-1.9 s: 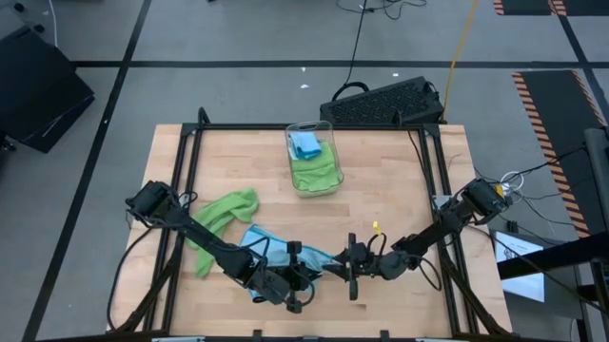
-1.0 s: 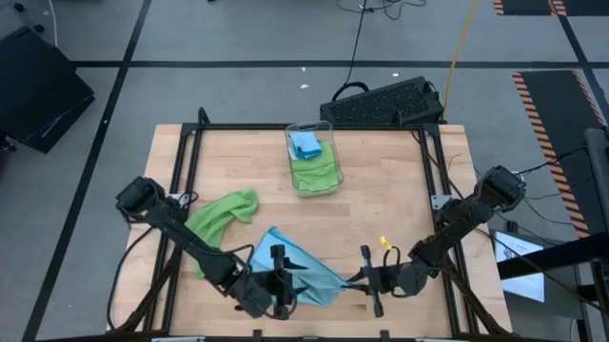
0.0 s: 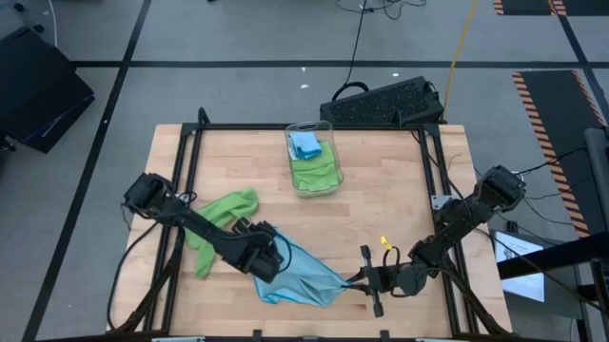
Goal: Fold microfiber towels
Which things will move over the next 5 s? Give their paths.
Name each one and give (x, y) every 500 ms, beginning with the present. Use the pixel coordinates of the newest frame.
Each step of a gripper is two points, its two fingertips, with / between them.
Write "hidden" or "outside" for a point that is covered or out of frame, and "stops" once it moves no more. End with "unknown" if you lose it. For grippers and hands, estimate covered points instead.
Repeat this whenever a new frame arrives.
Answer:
light blue microfiber towel: (292, 272) (293, 272) (294, 274) (295, 275) (294, 275) (293, 275) (295, 262) (297, 256) stops
robot's left gripper: (263, 230)/(273, 240) (260, 231)/(269, 240) (270, 242)/(270, 242) (272, 243)/(274, 245) (266, 233)/(276, 243) (272, 243)/(273, 244) (274, 239)/(274, 241) (276, 245)/(276, 246) (274, 241)/(275, 244) (266, 233)/(270, 244) (271, 242)/(272, 246)
robot's right gripper: (340, 286)/(340, 286) (340, 286)/(340, 286) (340, 286)/(340, 286) (340, 286)/(340, 286) (340, 286)/(340, 285) (340, 283)/(340, 283) (342, 252)/(342, 252) (343, 249)/(343, 248) stops

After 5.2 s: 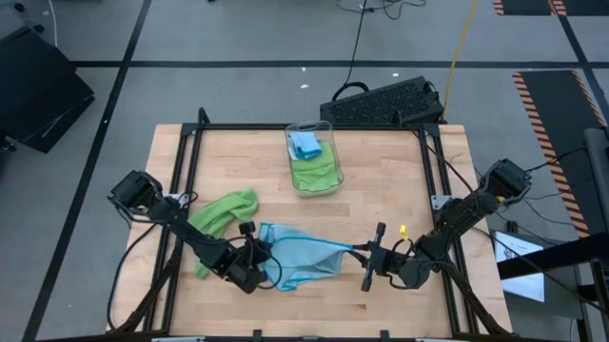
light blue microfiber towel: (298, 256) (298, 256) (297, 256) (297, 256) (297, 256) (297, 256) (297, 256) (307, 270) (324, 289) (331, 277) (335, 244)
robot's left gripper: (272, 244)/(272, 244) (274, 242)/(274, 242) (269, 258)/(269, 258) (269, 260)/(269, 261) (268, 260)/(268, 261) (268, 260)/(268, 260) (268, 260)/(268, 260) (272, 283)/(272, 283) (270, 280)/(270, 280) (271, 262)/(271, 263) (281, 193)/(281, 193)
robot's right gripper: (342, 247)/(343, 246) (342, 248)/(343, 246) (345, 265)/(345, 260) (345, 267)/(345, 261) (345, 269)/(345, 264) (344, 272)/(344, 266) (344, 271)/(344, 268) (353, 276)/(353, 276) (376, 269)/(376, 269) (387, 272)/(387, 272) (373, 199)/(373, 199)

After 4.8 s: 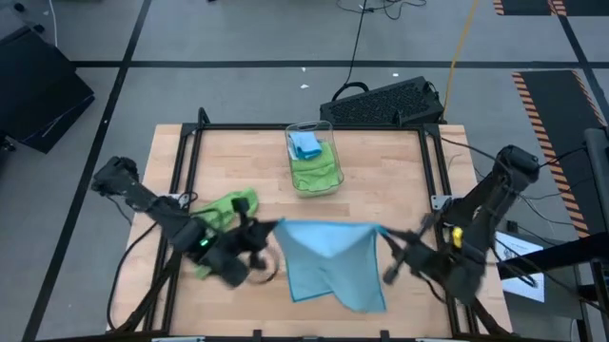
light blue microfiber towel: (332, 259) (340, 220) (342, 225) (334, 238) (315, 269) (313, 270) (316, 243) (321, 240) stops
robot's left gripper: (279, 220)/(279, 221) (294, 186)/(294, 187) (294, 206)/(294, 207) (292, 242)/(291, 243) (263, 283)/(263, 284) (256, 219)/(256, 220) (262, 212)/(263, 212) (274, 213)/(274, 214) (275, 201)/(276, 202) (279, 205)/(279, 205) (279, 211)/(279, 211)
robot's right gripper: (378, 227)/(378, 227) (376, 182)/(376, 182) (372, 188)/(372, 188) (369, 194)/(369, 193) (357, 253)/(357, 253) (347, 225)/(347, 225) (355, 205)/(355, 205) (371, 190)/(371, 190) (369, 196)/(369, 196) (374, 192)/(374, 192) (367, 207)/(367, 207)

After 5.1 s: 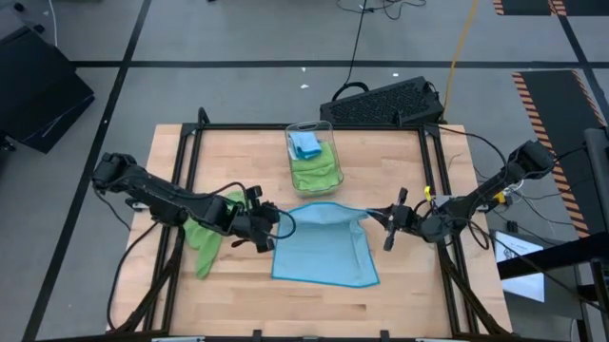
robot's left gripper: (279, 214)/(279, 215) (278, 230)/(278, 231) (279, 242)/(279, 242) (279, 246)/(279, 246) (278, 249)/(278, 250) (278, 257)/(278, 257) (278, 259)/(278, 259) (278, 260)/(279, 271) (274, 254)/(276, 267) (275, 268)/(275, 277) (275, 272)/(274, 274)
robot's right gripper: (366, 210)/(366, 210) (363, 226)/(363, 226) (363, 231)/(363, 231) (363, 240)/(363, 240) (362, 241)/(362, 241) (360, 247)/(360, 247) stops

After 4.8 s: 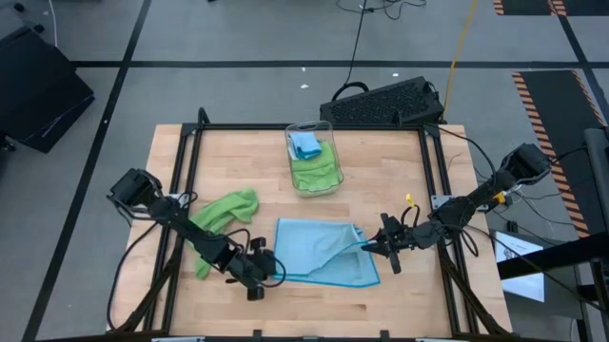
light blue microfiber towel: (324, 252) (324, 252) (324, 253) (325, 253) (308, 244) (303, 242) (305, 241) (309, 240) (313, 238) stops
robot's left gripper: (275, 273)/(275, 274) (274, 272)/(274, 274) (275, 272)/(275, 274) (297, 252)/(298, 254) (277, 238)/(276, 240) (301, 232)/(301, 235) stops
robot's right gripper: (360, 248)/(360, 247) (362, 254)/(361, 252) (373, 273)/(370, 264) (365, 243)/(366, 234) (360, 240)/(362, 232) (346, 232)/(349, 224) (338, 232)/(339, 224) (346, 227)/(346, 226) (361, 223)/(361, 222) (365, 222)/(367, 213) (358, 224)/(360, 218)

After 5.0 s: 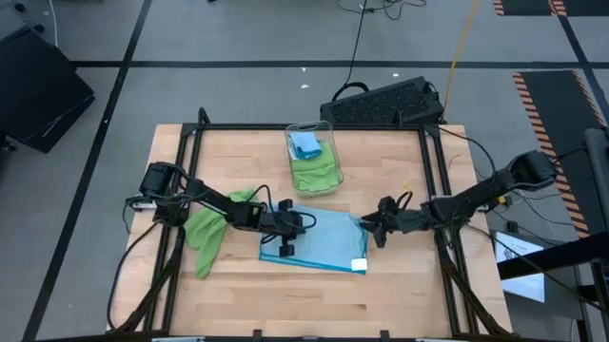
robot's left gripper: (298, 232)/(298, 234) (299, 231)/(299, 233) (300, 231)/(300, 233) (300, 231)/(300, 233) (300, 231)/(300, 233) (300, 231)/(300, 233) (300, 231)/(300, 233) (297, 232)/(297, 234) (315, 240)/(315, 243) (345, 269)/(345, 272) (347, 279)/(347, 282)
robot's right gripper: (358, 224)/(360, 218) (353, 223)/(358, 218) (355, 220)/(360, 216) (361, 221)/(361, 220) (370, 223)/(370, 223) (373, 223)/(377, 219) (358, 229)/(359, 225) (363, 233)/(363, 233) (358, 225)/(359, 224) (353, 232)/(353, 230) (347, 237)/(347, 236)

